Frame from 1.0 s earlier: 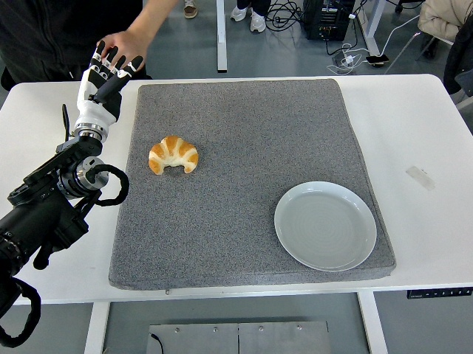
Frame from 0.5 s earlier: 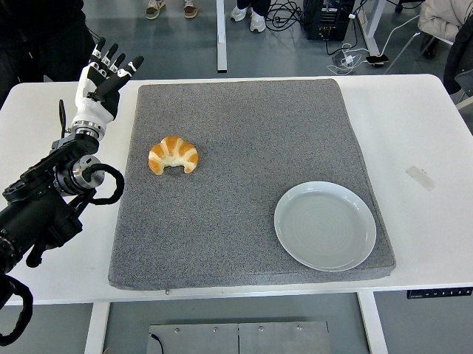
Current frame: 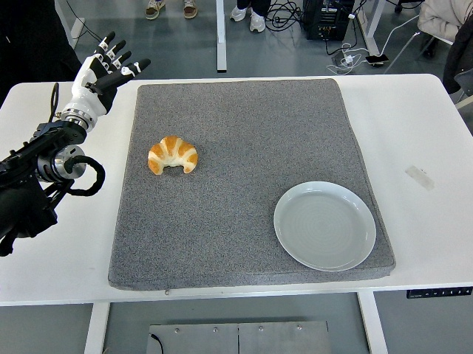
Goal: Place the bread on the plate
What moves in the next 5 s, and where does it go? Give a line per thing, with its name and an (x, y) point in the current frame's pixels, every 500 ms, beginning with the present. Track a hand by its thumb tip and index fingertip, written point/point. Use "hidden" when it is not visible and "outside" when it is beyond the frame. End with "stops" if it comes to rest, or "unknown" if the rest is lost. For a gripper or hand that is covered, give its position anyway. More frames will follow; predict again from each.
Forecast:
croissant: (173, 154) (173, 154) (173, 154) (173, 154) (173, 154) (173, 154) (173, 154) (173, 154) (174, 154) (177, 145) (182, 109)
white and black robot hand: (149, 61)/(130, 53) (124, 49)/(103, 16) (137, 87)/(123, 26) (162, 142)/(165, 74) (164, 163)/(177, 98) (164, 168)/(179, 106) (173, 168)/(190, 109) (176, 170)/(193, 114) (178, 170)/(196, 130) (182, 160)/(197, 136) (190, 123)/(204, 99)

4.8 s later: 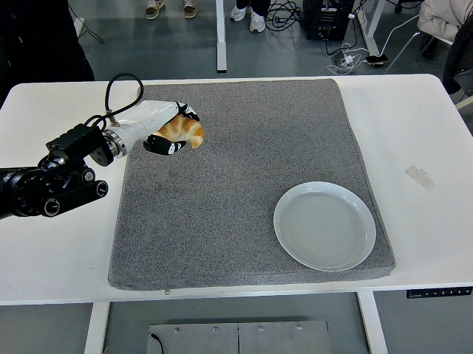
croissant: (178, 129) (188, 77) (230, 76) (284, 116) (310, 157) (318, 192) (308, 209) (302, 220) stops
white and black robot hand: (185, 143)/(199, 120) (199, 93)/(214, 67) (238, 91)/(259, 65) (289, 129)/(317, 106) (313, 169)/(342, 150) (318, 202)/(347, 186) (307, 217)/(335, 204) (300, 227)/(328, 214) (304, 232)/(331, 219) (301, 234)/(348, 198) (296, 173)/(317, 111)

